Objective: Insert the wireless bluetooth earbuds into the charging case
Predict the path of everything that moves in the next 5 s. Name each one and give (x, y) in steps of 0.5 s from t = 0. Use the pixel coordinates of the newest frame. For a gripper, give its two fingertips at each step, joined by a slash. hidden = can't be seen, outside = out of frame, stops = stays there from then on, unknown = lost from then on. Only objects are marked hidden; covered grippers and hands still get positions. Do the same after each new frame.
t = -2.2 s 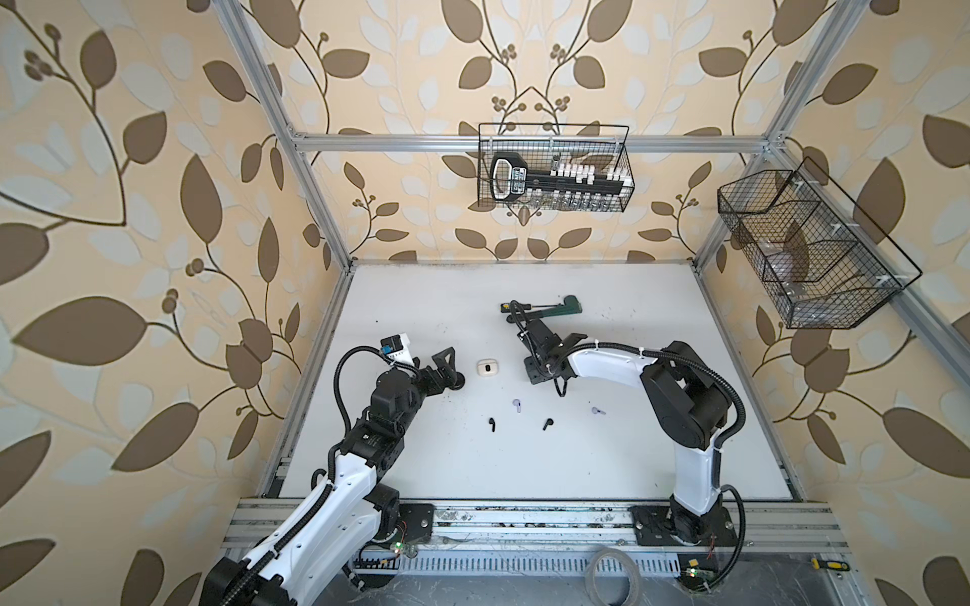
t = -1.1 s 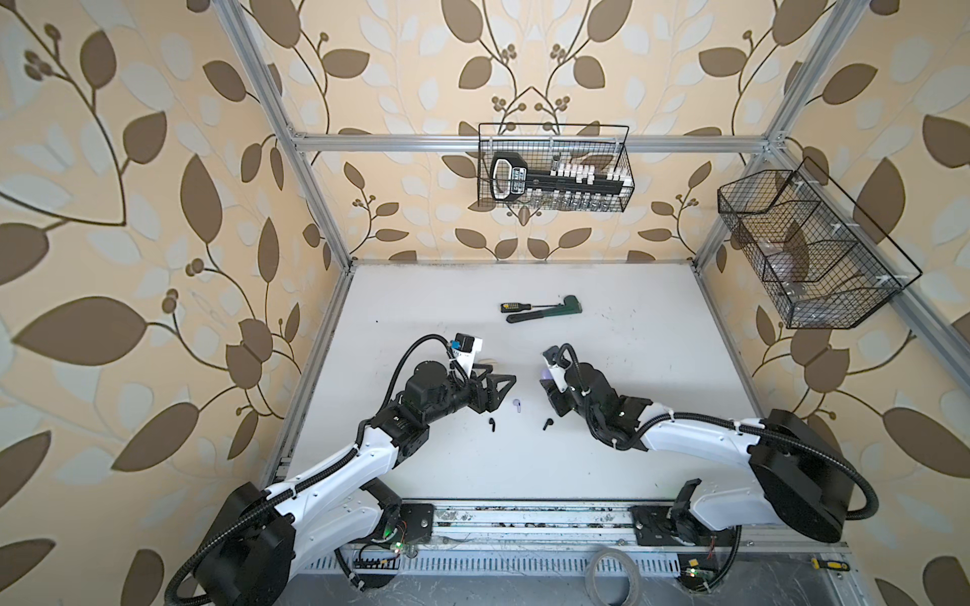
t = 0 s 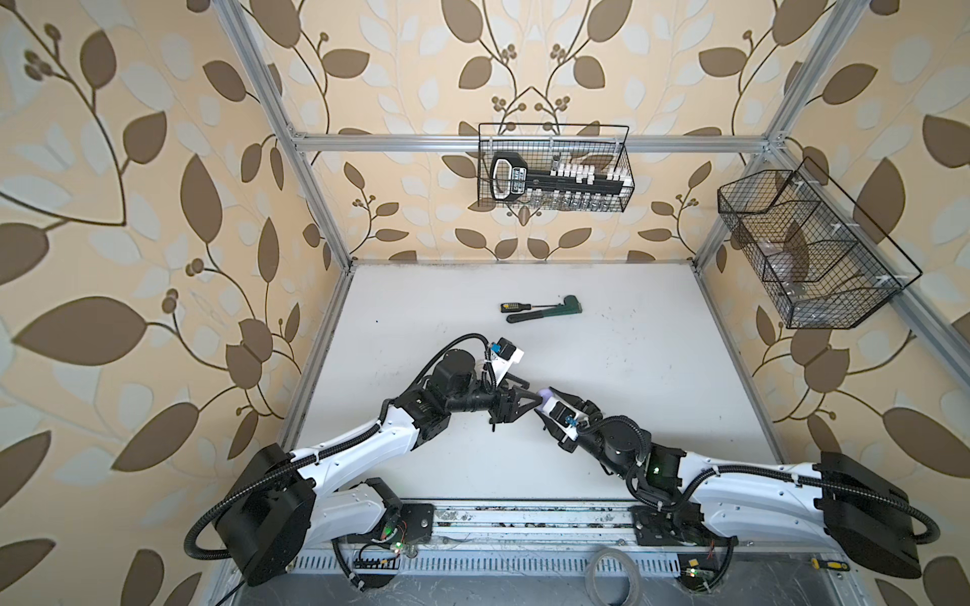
purple charging case: (546, 397) (541, 390) (541, 390) (541, 391) (533, 398) (529, 410) (531, 414) (533, 418) (533, 421) (533, 421) (530, 414)
robot's left gripper: (529, 386)/(541, 400) (532, 390)/(541, 400) (534, 392)/(542, 401) (537, 393)/(542, 399) (531, 400)/(534, 407) (529, 410)/(532, 419) stops
robot's right gripper: (537, 408)/(548, 391) (533, 401)/(546, 385) (530, 401)/(543, 385) (527, 409)/(544, 385) (541, 408)/(563, 380) (534, 410)/(554, 384) (528, 410)/(547, 384) (539, 392)/(559, 372) (538, 408)/(554, 383) (537, 419)/(549, 392) (534, 418)/(544, 396)

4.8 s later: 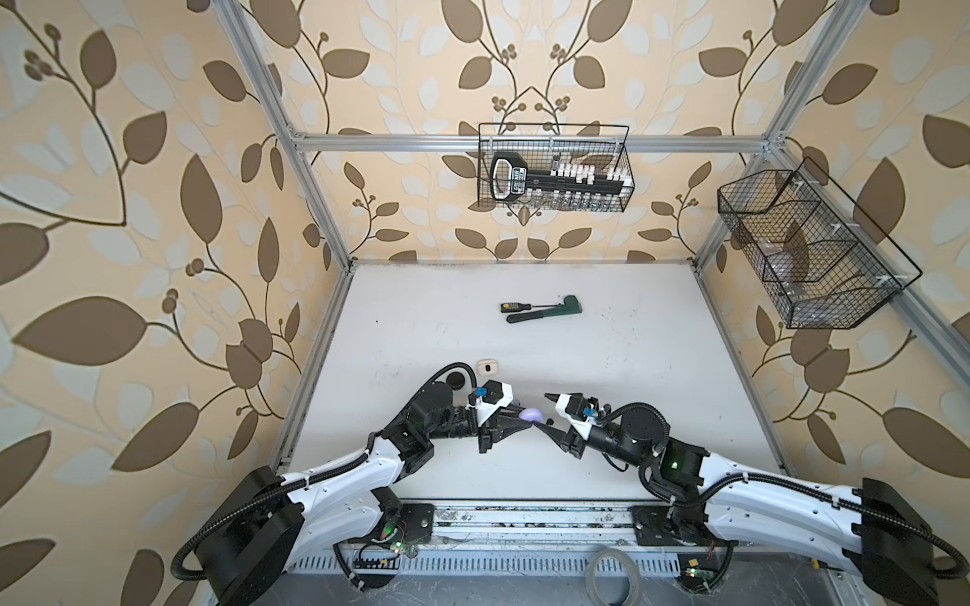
robot's right gripper: (534, 422)/(545, 398) (537, 412)/(547, 392) (537, 403)/(549, 385) (536, 395)/(552, 375) (567, 377)/(592, 368) (600, 401)/(630, 400) (605, 407)/(633, 410) (593, 411)/(620, 413) (588, 411)/(613, 413) (582, 415)/(601, 415) (585, 414)/(603, 414)

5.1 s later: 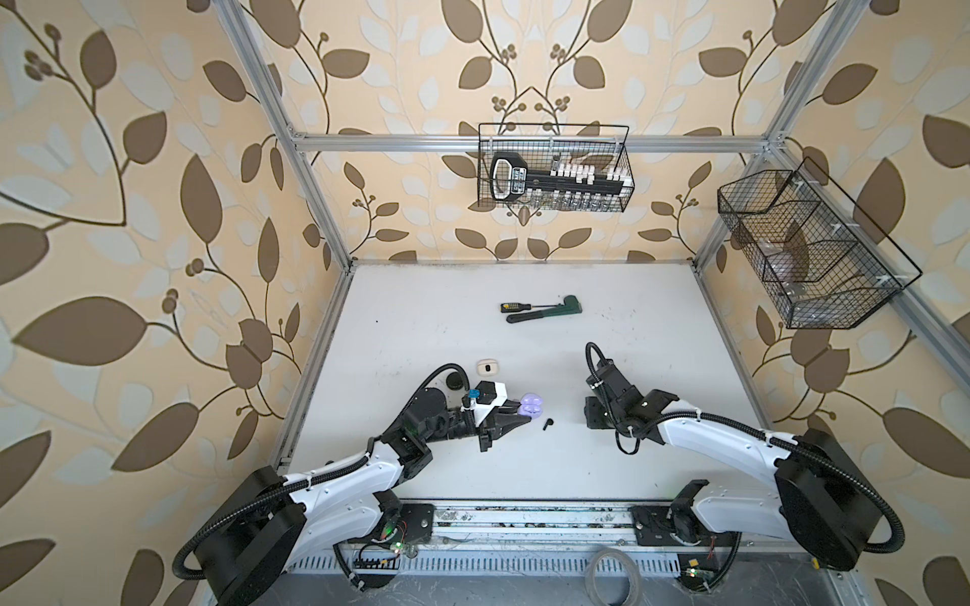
robot's right gripper: (586, 411)/(604, 411) (587, 409)/(603, 408) (590, 409)/(601, 409) (592, 409)/(601, 409) (593, 409)/(598, 409) (592, 406)/(596, 406) (579, 392)/(582, 392) (565, 387)/(568, 387) (552, 390)/(555, 390) (538, 384)/(541, 384) (531, 386)/(534, 386)

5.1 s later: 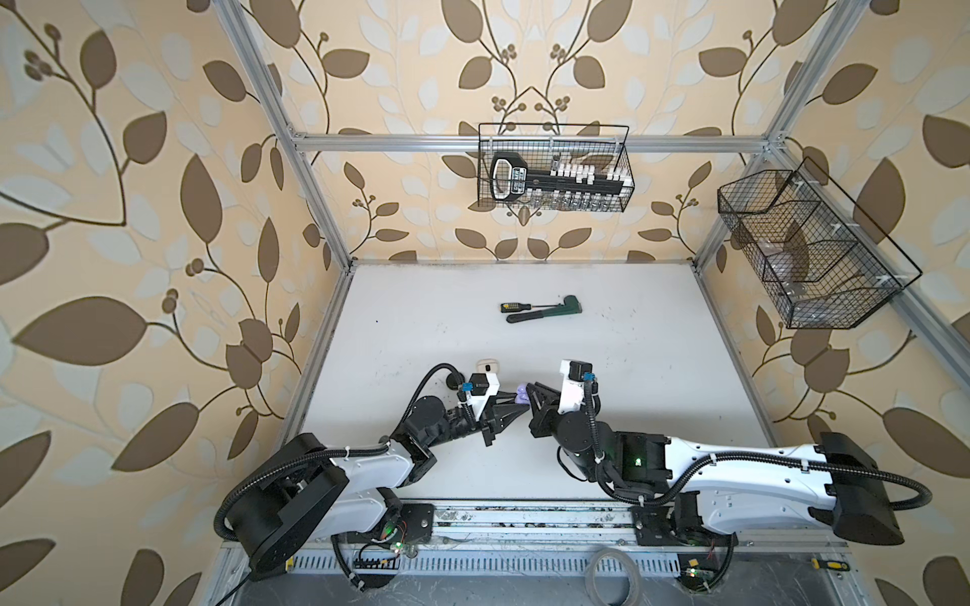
purple charging case: (524, 394) (524, 395) (524, 395) (524, 397) (524, 398) (520, 394) (497, 383) (484, 373) (477, 368) stops
purple earbud: (526, 389) (532, 389) (532, 391) (530, 395) (528, 400) (522, 397) (499, 386) (487, 376) (480, 371) stops
robot's left gripper: (525, 398)/(528, 406) (524, 399)/(527, 406) (524, 399)/(527, 406) (524, 399)/(527, 407) (524, 401)/(527, 408) (523, 398)/(526, 406) (493, 385)/(498, 391) (482, 375)/(488, 380) stops
robot's right gripper: (530, 386)/(533, 386) (535, 387)/(538, 387) (537, 387)/(540, 387) (532, 390)/(535, 390) (529, 397)/(538, 397) (542, 395)/(560, 394) (542, 396)/(561, 394) (510, 411)/(527, 407) (508, 408)/(525, 404) stops

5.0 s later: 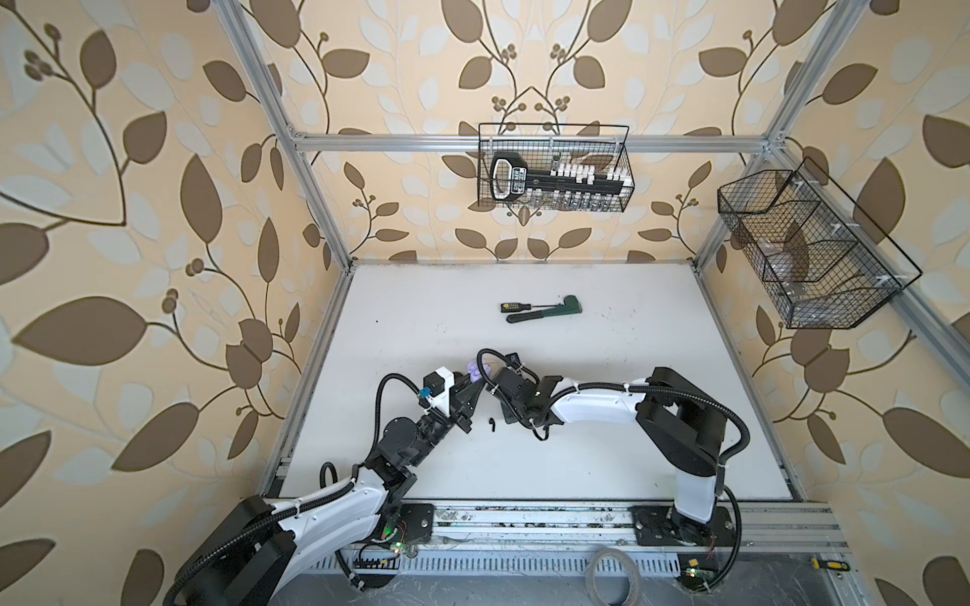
purple charging case: (476, 371) (476, 371) (488, 377) (501, 381) (514, 384) hidden hidden hidden hidden (522, 387) (523, 393)
purple earbud: (479, 374) (479, 374) (491, 380) (503, 384) (516, 387) hidden hidden hidden hidden hidden (524, 397)
robot's left gripper: (477, 373)/(484, 378) (477, 373)/(484, 378) (487, 380)/(493, 385) (505, 383)/(511, 388) (513, 389)/(517, 394) (523, 395)/(526, 401) stops
robot's right gripper: (513, 402)/(522, 400) (515, 402)/(520, 400) (525, 397)/(529, 396) (540, 382)/(545, 381) (541, 374)/(547, 373) (529, 371)/(534, 370) (521, 378)/(526, 378) (521, 380)/(526, 379) (513, 384)/(524, 382) (521, 382)/(535, 380) (533, 380)/(547, 378)

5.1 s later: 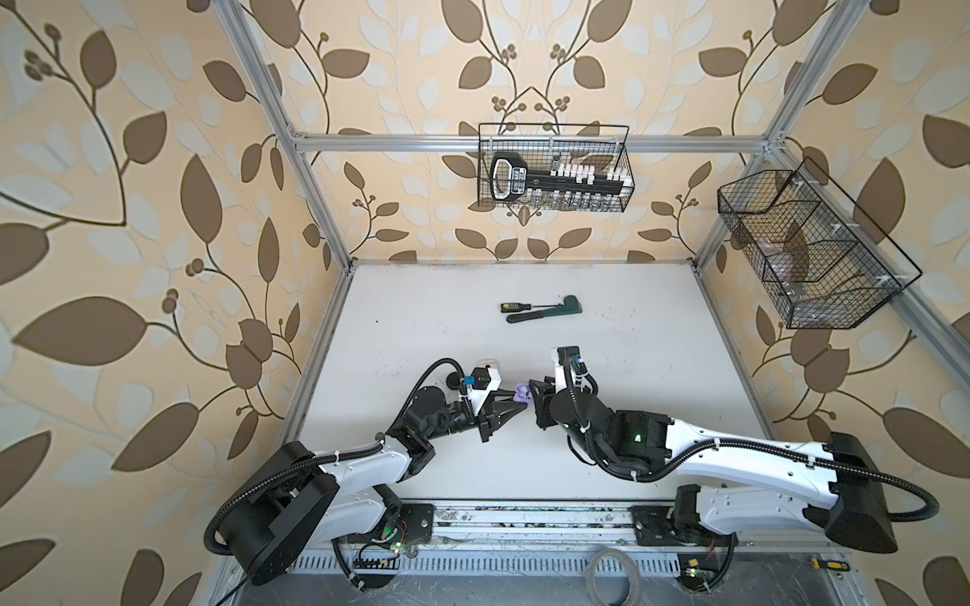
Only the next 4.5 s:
purple charging case: (523, 394) (521, 397) (523, 397) (524, 397) (523, 398) (523, 401) (526, 404) (528, 410) stops
purple earbud: (524, 397) (523, 400) (525, 400) (526, 400) hidden hidden hidden (530, 413) stops
purple earbud: (527, 389) (523, 392) (522, 394) (521, 396) (518, 398) (519, 401) (522, 403) (525, 408) stops
robot's left gripper: (523, 397)/(526, 404) (523, 398)/(526, 406) (523, 399)/(526, 407) (523, 399)/(526, 408) (523, 399)/(526, 408) (523, 404)/(525, 413) (523, 405)/(525, 413) (526, 411)/(528, 420) stops
robot's right gripper: (531, 383)/(544, 380) (526, 388)/(540, 384) (527, 390)/(544, 386) (530, 389)/(541, 385) (519, 394)/(525, 391) (516, 403)/(525, 400) (538, 397)/(550, 392) (553, 387)/(564, 385) (533, 391)/(542, 388) (529, 400)/(536, 396)

